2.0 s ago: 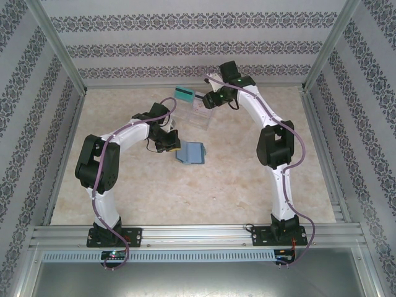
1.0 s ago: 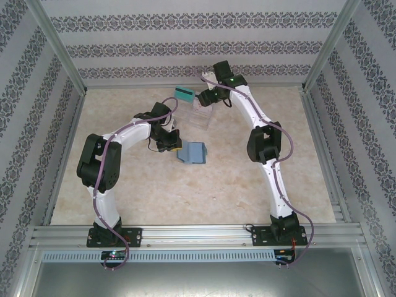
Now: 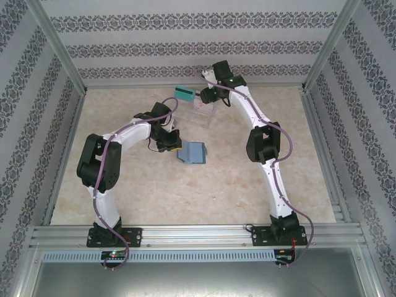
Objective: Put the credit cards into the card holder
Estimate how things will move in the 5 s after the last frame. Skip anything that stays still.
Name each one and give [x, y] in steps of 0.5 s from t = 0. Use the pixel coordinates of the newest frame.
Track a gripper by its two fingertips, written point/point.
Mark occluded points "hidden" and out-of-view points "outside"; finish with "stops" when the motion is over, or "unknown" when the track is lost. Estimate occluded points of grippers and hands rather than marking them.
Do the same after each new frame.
teal credit card: [184, 93] [185, 93] [185, 93] [186, 92] [187, 90] [188, 87] stops
robot's right gripper: [205, 97]/[213, 94] [205, 97]/[213, 93] [206, 95]/[214, 92] [207, 94]/[214, 92] [207, 93]/[213, 91] [208, 92]/[212, 90] [209, 90]/[213, 89] [209, 90]/[213, 89] [206, 93]/[210, 92] stops

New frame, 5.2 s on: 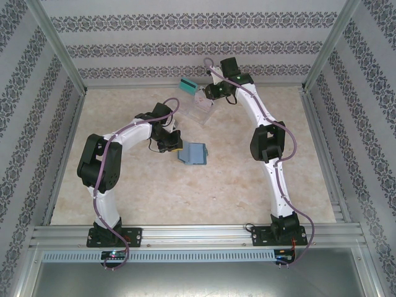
white credit card with black stripe: [205, 97] [204, 96] [203, 96] [202, 96] [201, 95] [202, 94] [203, 105] [198, 138] [194, 158] stops
robot's left gripper: [181, 149]/[182, 149] [181, 149]/[182, 149] [181, 149]/[182, 149] [181, 149]/[182, 149] [181, 149]/[182, 149] [180, 152]/[181, 152] [180, 156]/[180, 156] [181, 160]/[181, 160] stops
robot's right gripper: [208, 94]/[211, 93] [207, 94]/[210, 93] [206, 94]/[209, 93] [207, 94]/[207, 94] [205, 96]/[205, 96] [207, 85]/[208, 85] [211, 102]/[211, 102] [205, 149]/[205, 149] [202, 154]/[202, 154] [200, 154]/[200, 154] [197, 155]/[197, 155]

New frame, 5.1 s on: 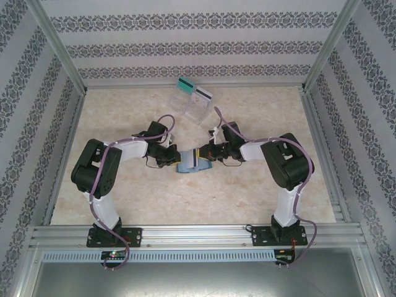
white credit card with black stripe: [192, 159] [192, 163] [191, 161] [187, 160] [186, 162] [182, 163] [181, 163] [183, 165] [181, 165] [186, 166] [199, 164]
robot's left gripper: [180, 162]/[181, 162] [175, 163]/[180, 162] [177, 163]/[178, 163] [177, 163]/[177, 163] [177, 163]/[177, 163] [174, 165]/[179, 163] [174, 164]/[180, 162] [164, 162]/[172, 160] [172, 144]/[176, 144] [171, 170]/[173, 169] [189, 176]/[191, 175]
robot's right gripper: [197, 156]/[197, 156] [197, 162]/[197, 162] [195, 157]/[196, 157] [191, 158]/[192, 158] [192, 158]/[193, 158] [186, 160]/[187, 160] [186, 161]/[187, 161] [190, 155]/[193, 156] [201, 169]/[203, 169] [197, 165]/[199, 165] [203, 153]/[206, 154]

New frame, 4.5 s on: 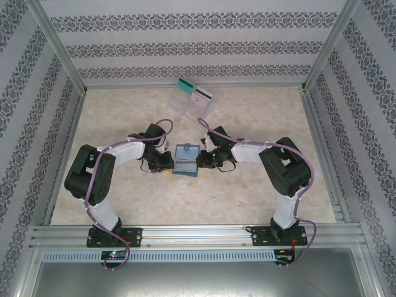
blue card holder: [186, 160] [194, 161] [194, 160] stops
clear acrylic card stand: [191, 104] [191, 104] [191, 104] [191, 104] [191, 104] [189, 103] [186, 102] [186, 103] [190, 113] [194, 124] [196, 126]
teal credit card: [186, 85] [186, 85] [186, 85] [186, 85] [186, 85] [184, 84] [180, 85] [178, 89] [180, 101] [183, 112] [184, 114]
white credit card with black stripe: [186, 166] [199, 164] stops
white credit card with pink pattern: [201, 97] [201, 97] [201, 97] [201, 97] [201, 97] [199, 96] [197, 95] [198, 96] [202, 104] [206, 116] [207, 118]
robot's left gripper: [171, 170]/[173, 169] [189, 176]/[191, 175] [178, 146]/[185, 144] [154, 104]/[161, 100] [161, 104]/[167, 99] [163, 109]/[169, 104] [162, 104]/[168, 99] [158, 105]/[164, 100] [155, 107]/[161, 102] [154, 112]/[160, 107] [166, 127]/[173, 123]
robot's right gripper: [197, 165]/[199, 165] [203, 153]/[205, 154] [212, 131]/[221, 133] [203, 114]/[212, 119] [199, 116]/[207, 122] [195, 115]/[201, 120] [198, 117]/[200, 119] [202, 116]/[203, 117] [211, 125]/[212, 125] [216, 137]/[217, 138] [221, 118]/[234, 119]

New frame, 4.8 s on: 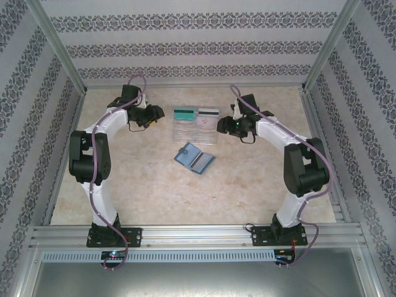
robot's left gripper: [157, 121]/[164, 116] [169, 131]/[177, 128] [169, 132]/[177, 129] stops
robot's right gripper: [220, 129]/[230, 132] [215, 121]/[230, 118] [208, 125]/[224, 117] [210, 120]/[226, 112] [211, 118]/[223, 112] [211, 119]/[225, 111] [208, 115]/[222, 103] [207, 122]/[221, 109] [207, 118]/[218, 107] stops

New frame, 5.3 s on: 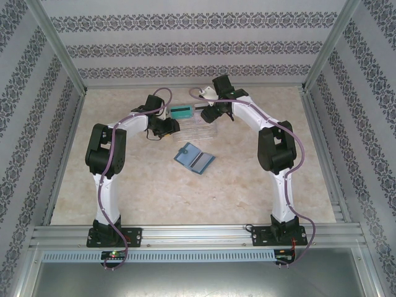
robot's right gripper: [207, 116]/[217, 106] [209, 113]/[216, 108] [210, 112]/[216, 108] [212, 112]/[215, 110] [207, 116]/[218, 107] [203, 119]/[214, 110] [205, 117]/[214, 109] [206, 112]/[214, 106] [209, 109]/[213, 107] [211, 108]/[211, 108] [212, 109]/[212, 109]

